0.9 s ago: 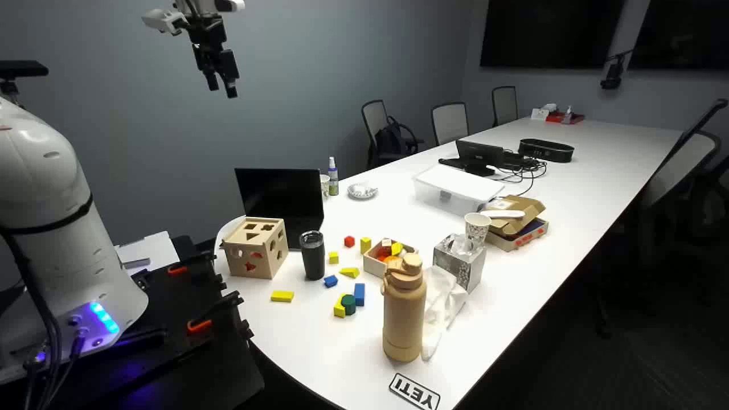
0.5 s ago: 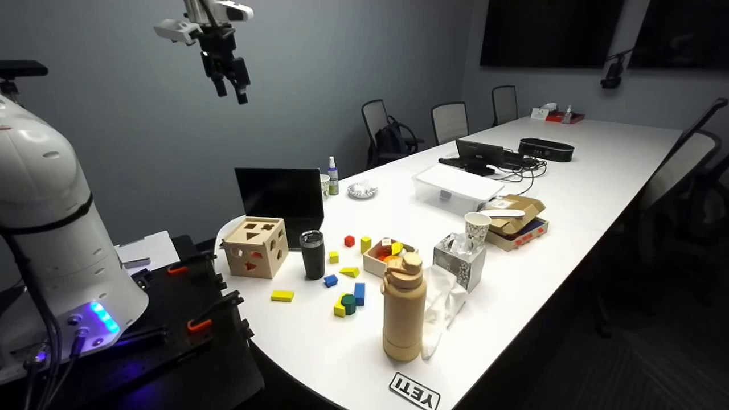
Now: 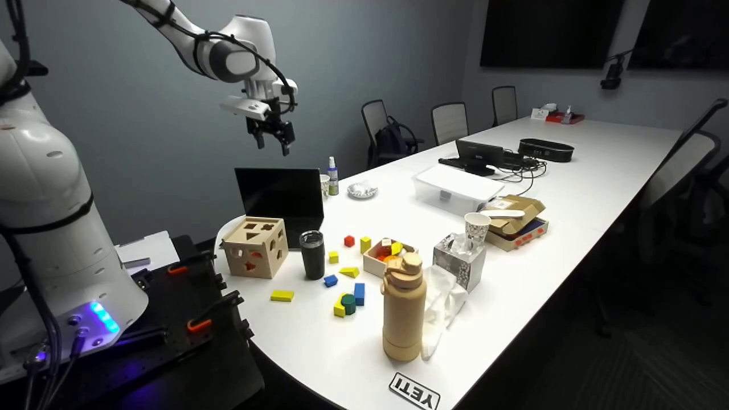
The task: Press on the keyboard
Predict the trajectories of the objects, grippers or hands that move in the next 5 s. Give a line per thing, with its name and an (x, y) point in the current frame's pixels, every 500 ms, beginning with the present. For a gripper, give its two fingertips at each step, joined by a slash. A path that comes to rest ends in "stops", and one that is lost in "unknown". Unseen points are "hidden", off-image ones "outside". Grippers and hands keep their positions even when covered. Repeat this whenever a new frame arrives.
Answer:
gripper: (286, 154)/(263, 148) (288, 184)/(270, 179) (281, 201)/(276, 199) (275, 210)/(275, 210) (272, 219)/(272, 219) (271, 223)/(270, 223) (269, 226)/(269, 226) (269, 229)/(269, 229) (269, 229)/(269, 229) (278, 225)/(278, 225) (289, 211)/(289, 211)

